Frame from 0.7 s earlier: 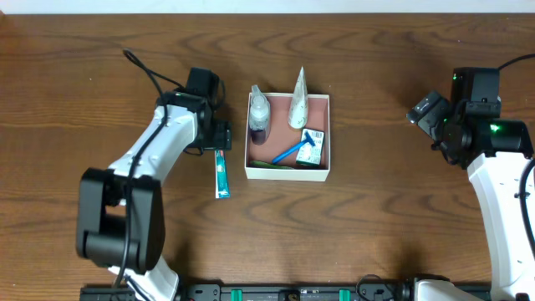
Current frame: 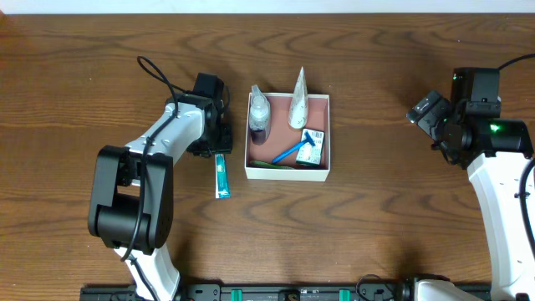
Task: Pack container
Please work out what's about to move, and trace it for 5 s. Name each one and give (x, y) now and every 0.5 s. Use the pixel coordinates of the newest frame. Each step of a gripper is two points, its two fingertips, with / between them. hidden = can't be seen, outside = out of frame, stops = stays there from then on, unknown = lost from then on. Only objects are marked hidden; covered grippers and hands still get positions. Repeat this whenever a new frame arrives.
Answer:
teal toothpaste tube: (222, 172) (228, 168) (235, 164) (239, 161) hidden hidden (281, 164) stops
robot's left gripper: (211, 149)/(225, 149) (211, 157)/(216, 157) (209, 134)/(214, 134) (247, 127)/(252, 130) (289, 136)/(291, 141) (290, 127)/(302, 165) (188, 101)/(233, 124) (119, 120)/(171, 121) (118, 127)/(171, 131) (125, 135)/(175, 137) (131, 174)/(178, 173)

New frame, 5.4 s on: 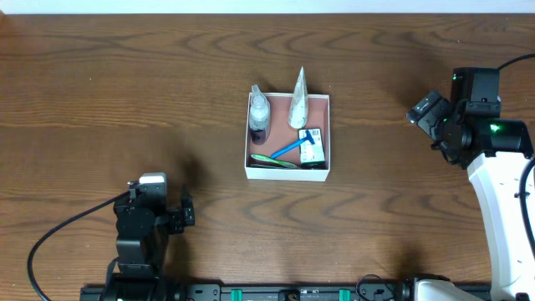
robot's right gripper: (421, 110)/(454, 141) (421, 110)/(453, 141) (421, 110)/(454, 141) (421, 110)/(454, 141) (421, 111)/(453, 142) (409, 135)/(448, 155) (388, 180)/(428, 186) (383, 188)/(422, 191) (385, 185)/(425, 188) stops

